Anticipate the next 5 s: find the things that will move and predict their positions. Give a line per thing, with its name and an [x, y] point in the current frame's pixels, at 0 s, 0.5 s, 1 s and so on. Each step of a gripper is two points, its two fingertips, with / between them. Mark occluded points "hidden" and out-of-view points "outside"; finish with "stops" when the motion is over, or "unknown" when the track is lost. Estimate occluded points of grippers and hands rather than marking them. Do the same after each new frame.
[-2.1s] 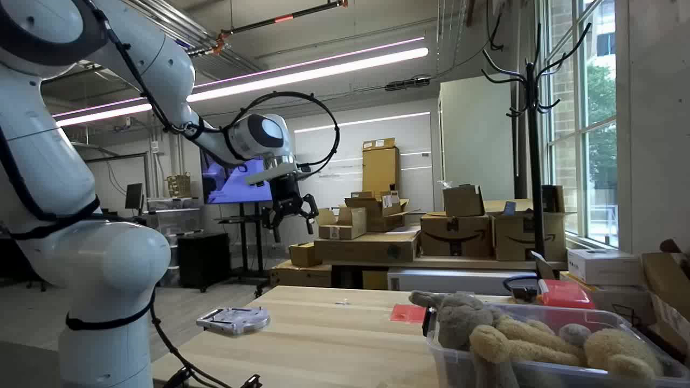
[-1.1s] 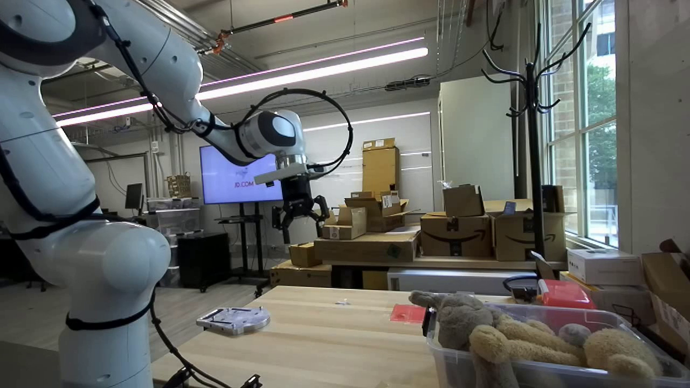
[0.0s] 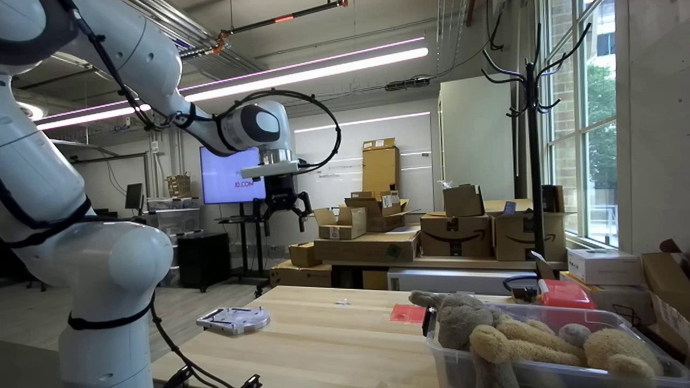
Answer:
gripper: [303, 232]/[270, 237] [308, 233]/[277, 235] [304, 240]/[275, 236] [313, 235]/[284, 235] [316, 237]/[287, 237] [308, 243]/[279, 243] [289, 245]/[260, 248] [300, 256]/[272, 259] [313, 291]/[286, 293] [316, 315]/[290, 317] [322, 329]/[296, 330]

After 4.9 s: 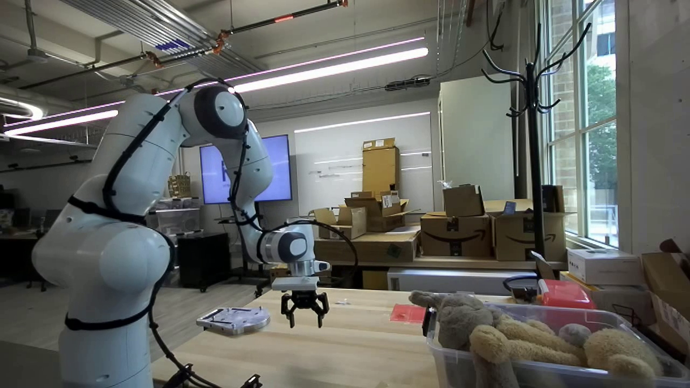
gripper: [320, 327]/[293, 328] [326, 335]/[309, 336] [325, 334]/[324, 335] [331, 332]/[330, 332] [334, 306]/[333, 306] [316, 274]/[316, 274] [298, 243]/[298, 243] [272, 241]/[272, 241] [255, 258]/[255, 258] [251, 286]/[251, 286] [264, 310]/[264, 310]

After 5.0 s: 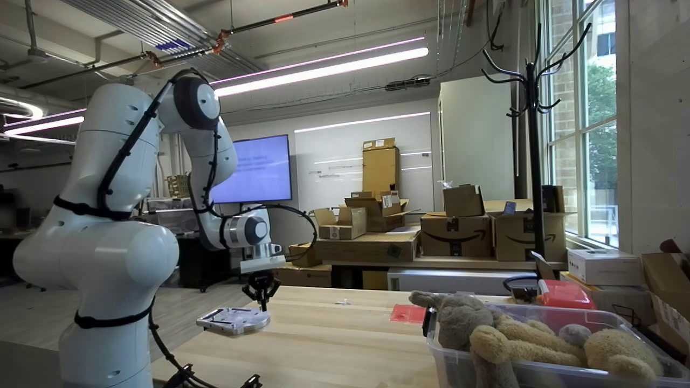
gripper: [264, 310]/[264, 310] [271, 324]/[271, 325] [275, 325]/[272, 326] [285, 320]/[267, 325] [289, 317]/[265, 324] [293, 309]/[269, 317] [290, 277]/[266, 286] [291, 249]/[265, 256] [299, 242]/[271, 247] [293, 237]/[265, 242] [290, 236]/[262, 240]

